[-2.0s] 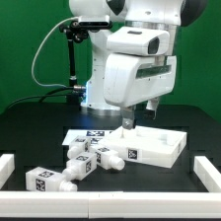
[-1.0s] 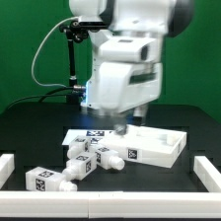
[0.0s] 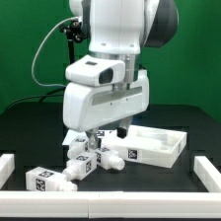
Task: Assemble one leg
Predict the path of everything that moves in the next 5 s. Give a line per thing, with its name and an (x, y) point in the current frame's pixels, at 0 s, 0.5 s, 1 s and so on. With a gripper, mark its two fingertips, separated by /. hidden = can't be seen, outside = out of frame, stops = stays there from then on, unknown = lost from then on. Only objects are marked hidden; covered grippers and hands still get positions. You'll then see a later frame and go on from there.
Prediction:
white table leg with tags: (107, 157) (107, 157) (107, 157) (105, 157) (107, 137) (81, 121) (72, 120) (45, 128) (37, 141) (40, 145) (39, 145)
gripper: (96, 146)/(118, 137) (98, 152)/(122, 142) (98, 164)/(122, 153) (103, 163)/(115, 158) (107, 153)/(118, 148) (89, 122)/(99, 117) (73, 124)/(84, 119) (44, 132)/(55, 127) (34, 145)/(46, 140) (27, 148)/(52, 138) (51, 127)/(82, 124)

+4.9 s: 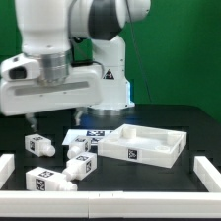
white square tabletop: (143, 145) (143, 145) (143, 145) (143, 145) (143, 145) (143, 145) (144, 149) (142, 151) (149, 156) (153, 161) (154, 166)
gripper: (39, 130)/(70, 125) (61, 128)/(93, 126) (94, 129)/(123, 131) (95, 129)/(124, 132) (101, 136)/(124, 141) (105, 138)/(123, 142) (112, 140)/(114, 140) (106, 145)/(108, 145) (107, 147)/(110, 147) (113, 158)/(115, 158) (112, 158)/(115, 158)

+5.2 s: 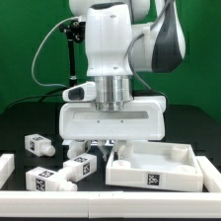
white square tabletop: (155, 167) (160, 178) (161, 180) (163, 181) (164, 182) stops
white table leg with tags: (79, 147) (79, 147) (79, 147) (79, 147) (79, 147) (79, 147) (79, 147) (79, 147) (83, 146) (88, 146) (114, 144)
gripper: (111, 163)/(114, 163) (110, 178)/(113, 178) (109, 178)/(112, 178) (112, 181)/(115, 181) (88, 166)/(120, 165) (86, 152)/(122, 151) (72, 136)/(105, 137) (70, 139)/(101, 140) (68, 143)/(96, 146) (73, 146)/(91, 148) (109, 142)/(119, 144)

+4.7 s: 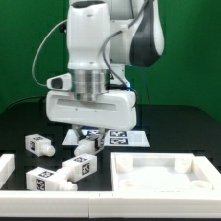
white table leg with tags: (90, 146) (123, 143) (133, 143) (142, 142) (143, 140) (147, 140) (149, 141) (149, 142) (149, 142) (150, 141) (151, 141)
gripper: (81, 145)/(93, 147) (122, 141)/(131, 144) (127, 142)/(135, 145) (141, 139)/(144, 143) (145, 137)/(143, 142) (156, 139)/(148, 143) (154, 140)/(145, 143) (152, 137)/(139, 146) (146, 135)/(149, 144) (144, 136)/(157, 144) (135, 136)/(157, 141)

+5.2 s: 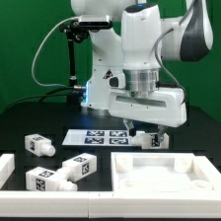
white table leg with tags: (152, 141) (152, 141) (157, 139) (157, 139) (157, 139) (157, 139) (157, 139) (156, 139) (155, 140) (152, 140) (147, 140)
gripper: (135, 136)/(157, 141) (139, 134)/(166, 137) (146, 134)/(175, 135) (147, 132)/(172, 130) (131, 135)/(159, 135) (136, 137)/(165, 138) (139, 135)/(165, 138) (145, 137)/(163, 140) (148, 138)/(155, 141) (150, 137)/(150, 140) (147, 138)/(140, 139)

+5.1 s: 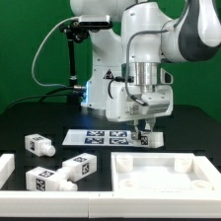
white table leg with tags: (146, 139) (144, 142) stops
gripper: (146, 137)/(139, 139) (145, 140)/(133, 142) (146, 126)/(129, 127) (144, 114)/(128, 114) (148, 112)/(150, 109) (160, 115)/(174, 113) (161, 123)/(190, 120) (165, 130)/(197, 127) (154, 137)/(184, 133) (153, 137)/(182, 134) (138, 136)/(167, 134)

